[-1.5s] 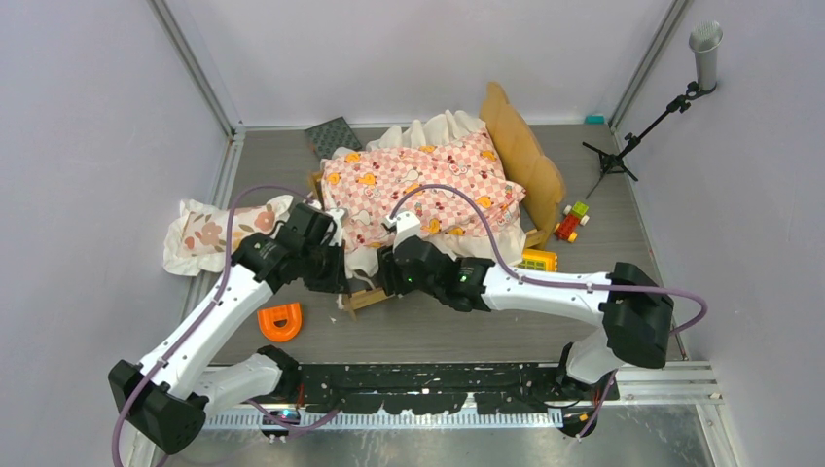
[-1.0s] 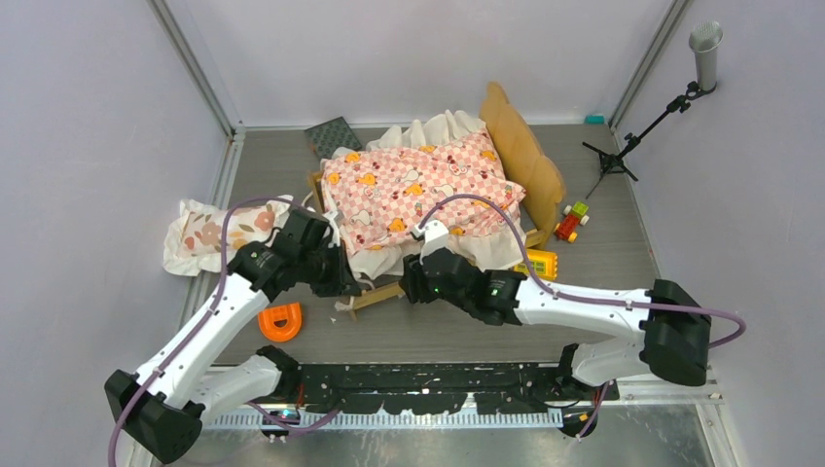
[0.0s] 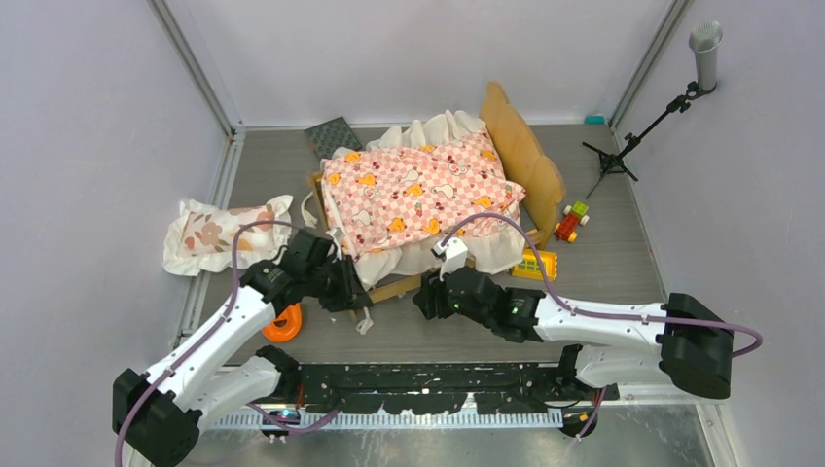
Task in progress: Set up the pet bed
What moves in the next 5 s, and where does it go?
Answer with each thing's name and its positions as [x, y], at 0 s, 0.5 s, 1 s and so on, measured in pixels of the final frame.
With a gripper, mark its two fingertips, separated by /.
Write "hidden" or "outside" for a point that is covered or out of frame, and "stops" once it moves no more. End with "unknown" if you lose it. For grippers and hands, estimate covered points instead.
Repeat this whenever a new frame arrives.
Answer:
robot's left gripper: [361, 306]/[371, 302] [334, 307]/[362, 298] [322, 295]/[350, 288] [335, 285]/[347, 282] [340, 285]/[350, 282] [340, 280]/[343, 279] [337, 275]/[340, 275] [336, 273]/[339, 273] [335, 272]/[338, 271] [335, 272]/[338, 271] [336, 280]/[339, 279]
robot's right gripper: [415, 298]/[430, 290] [414, 299]/[430, 290] [415, 306]/[431, 297] [412, 310]/[428, 301] [411, 316]/[427, 306] [402, 326]/[417, 311] [384, 322]/[400, 305] [361, 308]/[381, 291] [361, 296]/[382, 283] [375, 289]/[375, 289] [384, 320]/[384, 320]

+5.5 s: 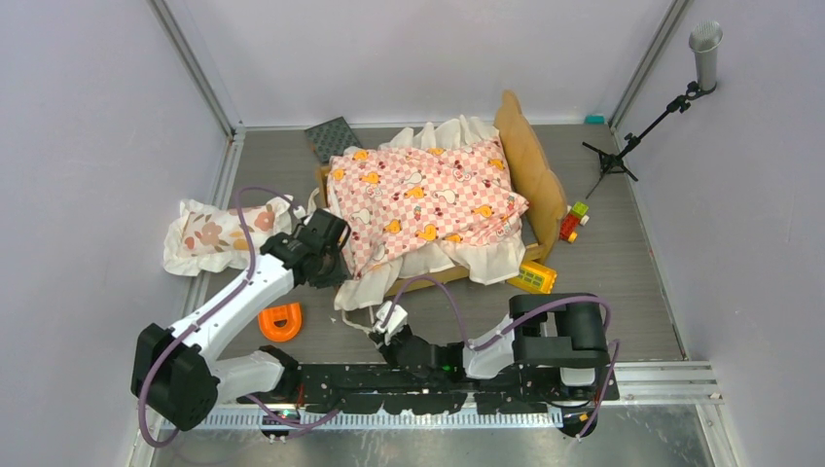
robot's left gripper: [336, 282]/[339, 281] [334, 280]/[337, 279] [328, 276]/[331, 275] [317, 262]/[337, 257] [307, 273]/[330, 266] [310, 280]/[331, 274] [310, 287]/[330, 279] [311, 289]/[330, 282] [313, 296]/[332, 287] [331, 312]/[353, 306] [339, 324]/[354, 318]
robot's right gripper: [370, 333]/[370, 333] [374, 339]/[374, 339] [369, 339]/[369, 339] [368, 335]/[368, 335] [374, 342]/[377, 340] [379, 340]/[389, 333] [397, 316]/[398, 315] [388, 337]/[388, 337] [407, 361]/[408, 360] [413, 350]/[415, 348] [416, 350]/[418, 349]

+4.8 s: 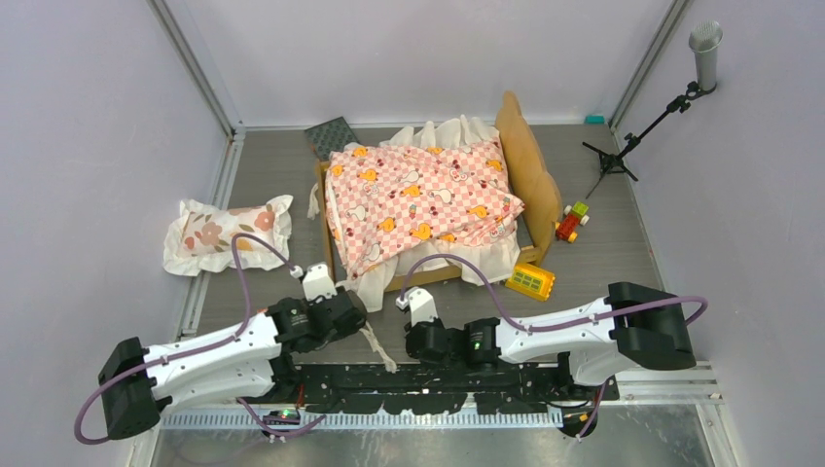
robot's left gripper: [334, 325]/[351, 319] [348, 329]/[362, 324] [354, 327]/[365, 321] [351, 330]/[361, 324] [352, 327]/[362, 322] [358, 323]/[359, 322] [348, 331]/[349, 331] [337, 328]/[338, 327] [348, 315]/[348, 314] [359, 326]/[360, 325] [369, 325]/[370, 324]
robot's right gripper: [415, 350]/[417, 348] [417, 350]/[418, 348] [423, 350]/[424, 349] [434, 337]/[436, 336] [441, 334]/[443, 333] [446, 332]/[448, 331] [449, 329]/[451, 329] [441, 326]/[446, 323] [445, 318]/[451, 316] [461, 316]/[466, 315] [468, 317]/[474, 316]

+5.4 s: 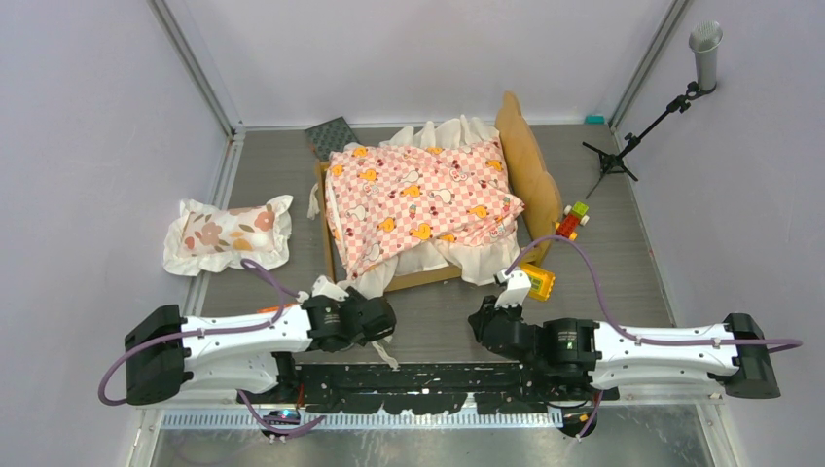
robot's left gripper: [373, 324]/[382, 312] [364, 311]/[377, 294] [341, 318]/[356, 311] [324, 306]/[341, 300] [315, 302]/[333, 297] [306, 305]/[323, 299] [295, 305]/[311, 299] [281, 296]/[298, 289] [286, 283]/[308, 278] [281, 267]/[299, 259] [280, 266]/[297, 259]
robot's right gripper: [470, 318]/[476, 318] [467, 318]/[473, 317] [424, 343]/[434, 335] [399, 339]/[401, 337] [397, 355]/[398, 354] [369, 362]/[370, 361] [349, 347]/[352, 342] [368, 348]/[369, 330] [383, 355]/[371, 334] [363, 354]/[348, 336] [369, 356]/[352, 343]

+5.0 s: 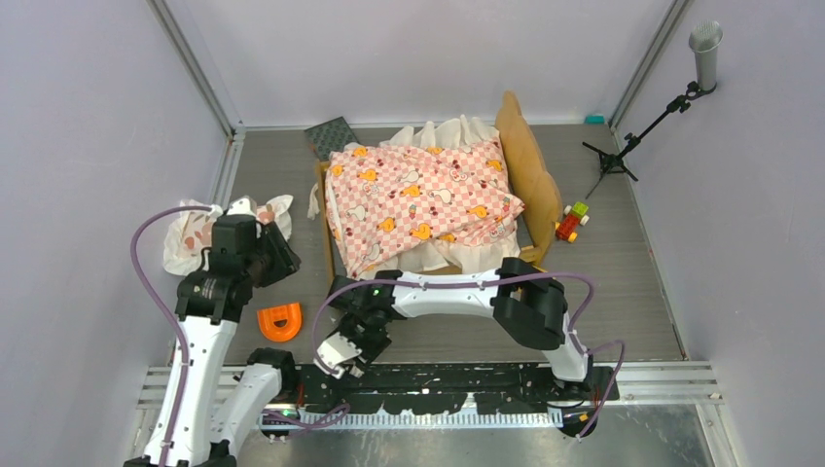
robot's left gripper: [281, 266]/[298, 258] [277, 266]/[294, 258] [276, 266]/[294, 258] [279, 267]/[297, 260] [303, 274]/[316, 267] [317, 287]/[327, 281] [333, 304]/[344, 297] [334, 313]/[345, 305] [339, 308]/[351, 299] stops
robot's right gripper: [369, 356]/[352, 343] [368, 359]/[352, 348] [366, 353]/[358, 348] [367, 353]/[367, 353] [363, 353]/[363, 353] [360, 345]/[360, 345] [365, 337]/[365, 337] [365, 333]/[365, 333] [364, 333]/[364, 333] [361, 344]/[361, 344] [352, 342]/[352, 342]

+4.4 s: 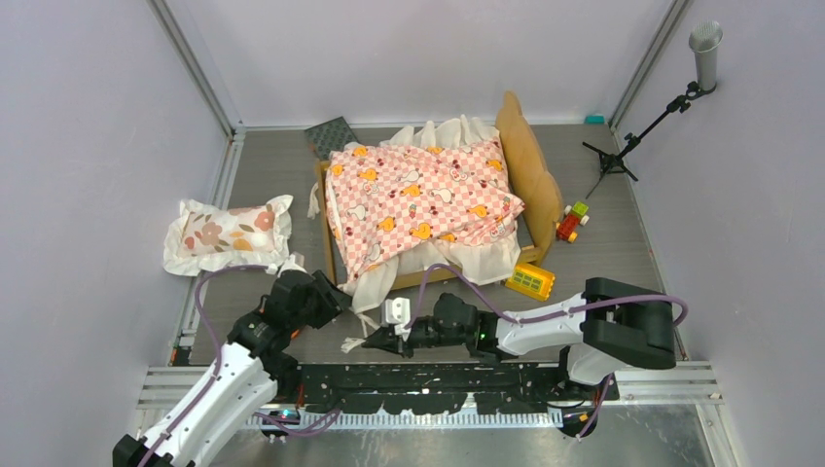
robot's left gripper: [341, 309]/[352, 300] [342, 308]/[351, 301] [347, 307]/[350, 305] [343, 305]/[346, 303] [337, 311]/[340, 309] stops
robot's right gripper: [361, 343]/[361, 343] [353, 342]/[353, 342] [351, 342]/[351, 342] [353, 333]/[353, 333] [361, 311]/[361, 311] [364, 311]/[364, 311] [364, 315]/[364, 315] [361, 317]/[361, 317] [350, 313]/[350, 313] [356, 313]/[356, 313] [362, 316]/[362, 316]

